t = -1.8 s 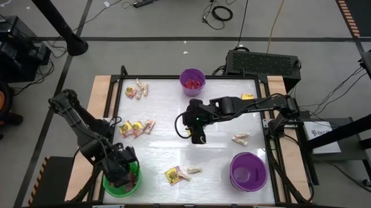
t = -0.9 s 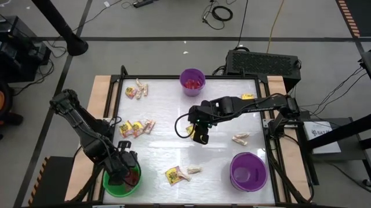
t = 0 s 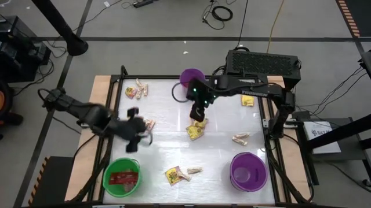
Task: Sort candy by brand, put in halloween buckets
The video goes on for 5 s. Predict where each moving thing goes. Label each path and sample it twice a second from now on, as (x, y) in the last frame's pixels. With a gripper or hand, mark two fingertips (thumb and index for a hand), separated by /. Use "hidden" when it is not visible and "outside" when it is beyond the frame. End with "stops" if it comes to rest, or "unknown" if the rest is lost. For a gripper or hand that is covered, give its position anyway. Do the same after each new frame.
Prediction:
yellow candy packet: (201, 122) (201, 122) (201, 122) (201, 122) (200, 123) (199, 122) (209, 128) (225, 144) (238, 169) (240, 172) (243, 176)
robot's left gripper: (148, 129)/(148, 136) (154, 113)/(155, 119) (163, 114)/(162, 119) (166, 114)/(165, 120) (167, 113)/(167, 118) (168, 110)/(168, 116) (173, 109)/(173, 115) (181, 108)/(181, 114) (182, 111)/(182, 117) (182, 108)/(182, 114) (182, 107)/(182, 113)
robot's right gripper: (192, 111)/(193, 107) (195, 114)/(197, 110) (195, 122)/(197, 118) (197, 125)/(200, 121) (199, 125)/(201, 122) (201, 118)/(201, 118) (207, 117)/(207, 117) (223, 149)/(223, 149) (237, 173)/(237, 173) (243, 177)/(243, 177) (245, 180)/(245, 180)

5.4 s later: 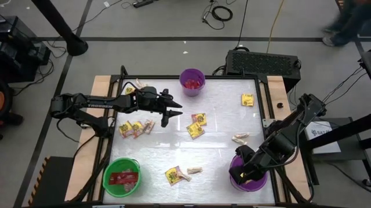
hand of passer-by on the left: outside outside outside outside outside outside (157, 19)/(152, 23) (135, 35)/(130, 41) (129, 44)/(125, 51) (131, 50)/(125, 58) (132, 70)/(125, 74)
hand of passer-by on the right: outside outside (282, 7)/(286, 10) (269, 9)/(273, 12) (248, 14)/(252, 16) (226, 28)/(230, 31) (206, 38)/(210, 42) (191, 30)/(195, 35) (181, 40)/(185, 44) (194, 52)/(197, 56) (180, 31)/(184, 35)
robot's left gripper: (182, 107)/(182, 113) (182, 103)/(183, 109) (182, 97)/(184, 103) (184, 97)/(186, 102) (184, 97)/(186, 103) (181, 105)/(182, 111) (167, 107)/(169, 112) (164, 106)/(166, 111) (164, 106)/(165, 112) (164, 102)/(166, 107) (175, 110)/(176, 115)
robot's right gripper: (242, 179)/(242, 179) (243, 180)/(243, 180) (247, 174)/(247, 174) (249, 177)/(249, 176) (248, 176)/(250, 173) (218, 150)/(219, 148) (196, 130)/(199, 126) (191, 134)/(194, 126) (194, 135)/(196, 128) (199, 130)/(199, 129) (211, 136)/(211, 136)

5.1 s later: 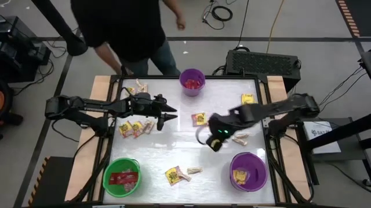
hand of passer-by on the left: (133, 73)/(125, 77) (124, 71)/(121, 76) (117, 58)/(114, 62) (132, 39)/(135, 46) (148, 30)/(154, 39) (141, 52)/(139, 58) (137, 42)/(136, 48) (116, 33)/(114, 38) (106, 32)/(104, 38) (99, 39)/(97, 45) (113, 31)/(112, 37)
hand of passer-by on the right: (177, 27)/(181, 31) (156, 22)/(161, 25) (127, 11)/(130, 14) outside outside outside outside outside (148, 4)/(151, 8) outside outside
robot's left gripper: (177, 111)/(177, 116) (180, 106)/(180, 112) (186, 105)/(187, 110) (190, 105)/(191, 111) (189, 104)/(191, 109) (174, 107)/(175, 113) (161, 110)/(162, 115) (150, 113)/(151, 119) (153, 110)/(155, 116) (163, 91)/(167, 94) (150, 93)/(155, 95)
robot's right gripper: (215, 140)/(215, 140) (236, 165)/(236, 165) (248, 173)/(248, 173) (253, 174)/(254, 173) (253, 177)/(256, 173) (234, 158)/(236, 154) (193, 138)/(194, 133) (172, 132)/(173, 127) (185, 116)/(186, 111) (203, 93)/(203, 89) (207, 83)/(207, 79)

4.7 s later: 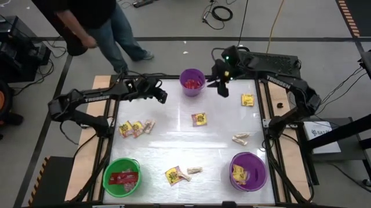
yellow candy packet: (137, 129) (137, 129) (137, 129) (137, 129) (137, 129) (137, 129) (138, 126) (150, 118) (166, 103) (174, 99) (177, 97)
pastel candy roll: (146, 125) (146, 125) (146, 125) (146, 125) (146, 125) (146, 125) (149, 124) (161, 116) stops
hand of passer-by on the left: (96, 43)/(94, 48) (123, 24)/(124, 29) outside outside outside outside outside outside outside outside outside
robot's left gripper: (161, 89)/(165, 91) (144, 97)/(148, 100) (135, 98)/(140, 99) (130, 96)/(135, 98) (137, 117)/(141, 120) (136, 123)/(140, 127) (137, 125)/(137, 125) (149, 112)/(149, 112) (167, 98)/(167, 98) (175, 93)/(175, 93) (177, 91)/(177, 91)
robot's right gripper: (207, 86)/(207, 82) (204, 86)/(204, 82) (196, 91)/(196, 88) (191, 96)/(191, 92) (191, 96)/(191, 93) (190, 96)/(190, 93) (188, 102)/(188, 99) (187, 107)/(187, 104) (179, 97)/(180, 94) (177, 97)/(181, 93) (178, 94)/(180, 92)

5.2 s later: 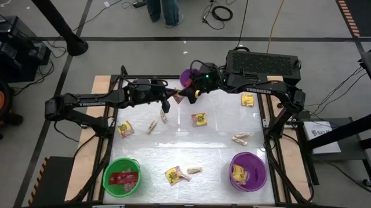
yellow candy packet: (178, 96) (195, 107) (216, 129) (241, 159) (250, 171) (248, 171) (245, 172) stops
hand of passer-by on the left: outside outside outside outside outside outside (305, 4)/(299, 8) (316, 15)/(314, 19) (325, 23)/(325, 28) outside outside
robot's left gripper: (177, 91)/(177, 91) (174, 91)/(177, 97) (172, 89)/(175, 95) (181, 85)/(184, 91) (182, 84)/(185, 90) (183, 83)/(186, 90) (171, 78)/(176, 79) (175, 77)/(180, 78) (178, 78)/(183, 79) (181, 78)/(186, 78) (182, 76)/(184, 77)
robot's right gripper: (179, 93)/(179, 93) (187, 97)/(187, 97) (228, 133)/(228, 133) (250, 163)/(250, 163) (251, 169)/(252, 169) (249, 169)/(253, 167) (247, 159)/(251, 158) (234, 132)/(237, 130) (227, 111)/(230, 109) (228, 109)/(230, 106) (228, 107)/(230, 104)

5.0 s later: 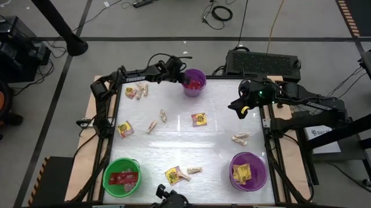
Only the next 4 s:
purple bucket: (194, 83) (198, 80) (201, 75) (198, 62) (198, 62) (195, 67) (195, 67) (198, 73) (199, 79)
red candy packet: (192, 85) (197, 80) (200, 74) (200, 65) (197, 75) (176, 103) (169, 106) stops
red candy packet: (195, 85) (200, 80) (203, 74) (201, 65) (201, 70) (197, 79) (197, 84) (198, 106) (199, 108)
operator's hand: outside outside (173, 207)/(178, 204) (171, 207)/(176, 203) (171, 207)/(176, 205) (164, 207)/(169, 206) outside outside outside
robot's left gripper: (182, 76)/(184, 77) (186, 74)/(187, 74) (196, 64)/(196, 65) (196, 56)/(196, 57) (199, 61)/(199, 61) (195, 68)/(195, 69) (193, 69)/(193, 69) (196, 72)/(196, 72) (196, 75)/(196, 75)
robot's right gripper: (228, 107)/(230, 104) (228, 106)/(231, 103) (228, 106)/(231, 103) (228, 106)/(231, 104) (228, 108)/(230, 106) (228, 104)/(231, 103) (229, 102)/(231, 102) (228, 102)/(230, 101) (225, 99)/(227, 98)

